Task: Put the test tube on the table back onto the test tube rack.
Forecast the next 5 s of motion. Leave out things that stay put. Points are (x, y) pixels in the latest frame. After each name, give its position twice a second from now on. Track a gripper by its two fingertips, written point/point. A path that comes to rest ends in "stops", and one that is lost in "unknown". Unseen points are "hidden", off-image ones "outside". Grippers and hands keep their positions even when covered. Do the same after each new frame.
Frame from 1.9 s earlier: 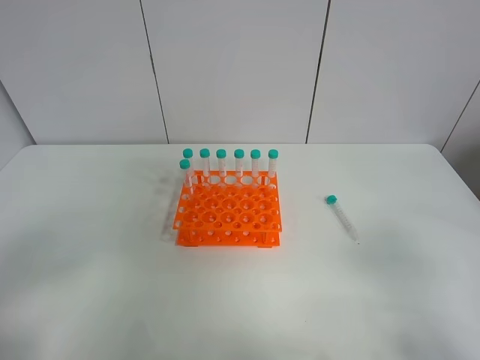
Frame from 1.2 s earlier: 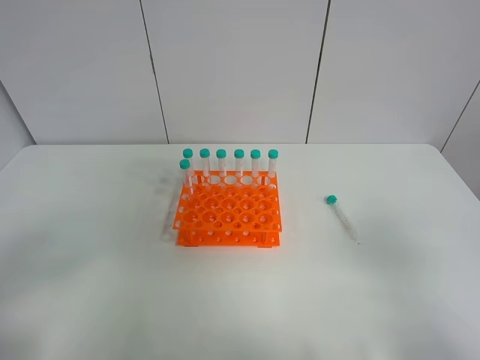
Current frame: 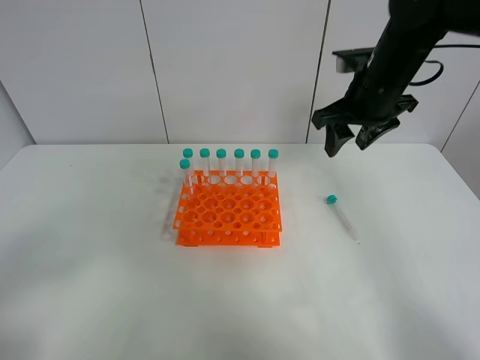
right gripper: (330, 157)/(361, 149) (336, 183)/(367, 177) (344, 201)/(374, 197) (349, 205)/(378, 202) (342, 210)/(370, 207) (339, 217)/(367, 214) (339, 224)/(366, 219) (338, 225)/(365, 220) (336, 224)/(363, 220) (335, 224)/(361, 220) (334, 227)/(360, 223)

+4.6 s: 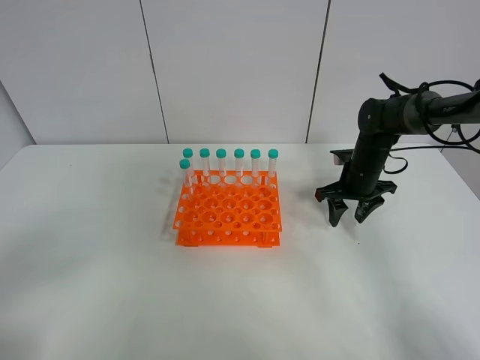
clear test tube with teal cap: (343, 218) (343, 218) (343, 218) (343, 218) (343, 218) (343, 218) (343, 218) (343, 218) (344, 218) (346, 198) (253, 177)
right gripper: (334, 227)/(360, 223) (334, 228)/(360, 224) (334, 229)/(359, 224) (336, 229)/(362, 224) (338, 229)/(362, 225) (343, 229)/(359, 226) (343, 229)/(358, 227) (343, 230)/(356, 228) (345, 230)/(355, 227) (346, 209)/(355, 207) (255, 192)/(265, 189)

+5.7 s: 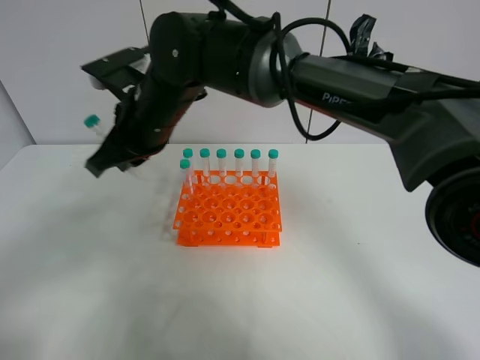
clear test tube with teal cap: (115, 148) (33, 153) (17, 155) (77, 163) (136, 170) (196, 177) (232, 195) (267, 213) (262, 217) (252, 225) (252, 221)
right gripper: (120, 168)/(129, 164) (38, 171)/(48, 168) (36, 180)/(45, 173) (87, 186)/(99, 175) (138, 192)/(152, 177) (189, 198)/(206, 180) (223, 218)/(242, 200) (257, 238)/(277, 220) (252, 242)/(271, 224) (243, 248)/(259, 231) (242, 244)/(259, 227)

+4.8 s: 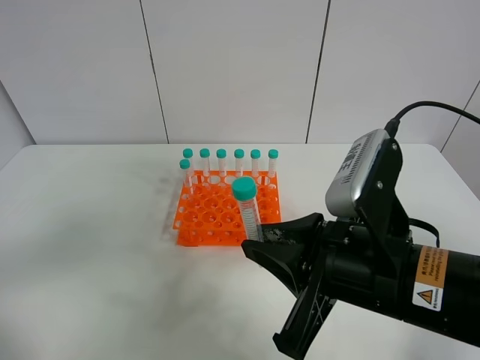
clear test tube with teal cap: (252, 223) (252, 218) (251, 213) (250, 212) (250, 207) (250, 204) (250, 204) (250, 201) (250, 194) stops
right gripper: (242, 246)/(259, 229) (242, 241)/(259, 224) (240, 237)/(259, 220) (240, 236)/(258, 218) (239, 231)/(258, 214) (239, 228)/(257, 211) (238, 227)/(257, 211) (238, 225)/(257, 209) (237, 218)/(257, 203) stops
left gripper: outside (71, 232)/(53, 157) (163, 205)/(139, 147) (217, 203)/(193, 148) (239, 199)/(214, 141) (258, 201)/(231, 141) (274, 192)/(246, 141) (271, 186)/(248, 142) (270, 182)/(247, 141) (272, 174)/(248, 133) (271, 168)/(251, 132)

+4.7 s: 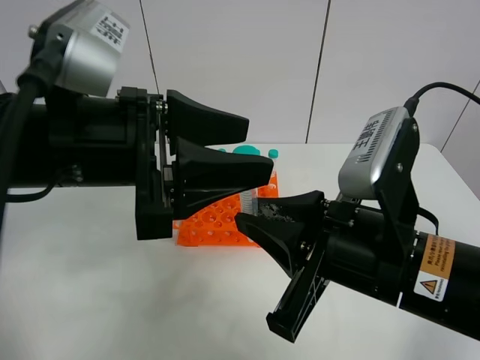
clear test tube with teal cap: (249, 195) (249, 193) (248, 191) (245, 187) (241, 180) (239, 181) (239, 181) (241, 182) stops
right gripper: (235, 220)/(257, 203) (235, 218)/(257, 202) (235, 217)/(257, 201) (231, 220)/(263, 192) (224, 228)/(273, 178) (235, 247)/(280, 200) (251, 303)/(289, 253) (297, 276)/(327, 241) (343, 249)/(365, 229) (381, 240)/(395, 222) (410, 233)/(411, 210)
left gripper: (272, 171)/(248, 130) (270, 166)/(252, 134) (268, 160)/(256, 138) (265, 156)/(255, 138) (259, 152)/(250, 135) (259, 152)/(248, 134) (259, 151)/(248, 134) (260, 152)/(250, 135) stops

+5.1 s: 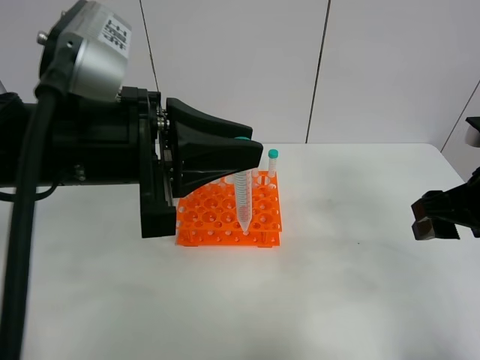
clear test tube with teal cap: (243, 184) (243, 184) (244, 185) (245, 186) (245, 186) (245, 186) (222, 174) (200, 162) (191, 148) (191, 145) (201, 151)
right gripper: (414, 231)/(413, 208) (449, 276)/(450, 250) outside outside outside outside outside outside outside outside outside
left gripper: (262, 154)/(252, 137) (262, 154)/(252, 137) (264, 155)/(254, 137) (265, 156)/(255, 138) (265, 157)/(256, 138) (264, 157)/(256, 138) (236, 146)/(236, 132) (207, 136)/(216, 125) (202, 128)/(205, 110) (206, 131)/(201, 111) (215, 141)/(207, 121)

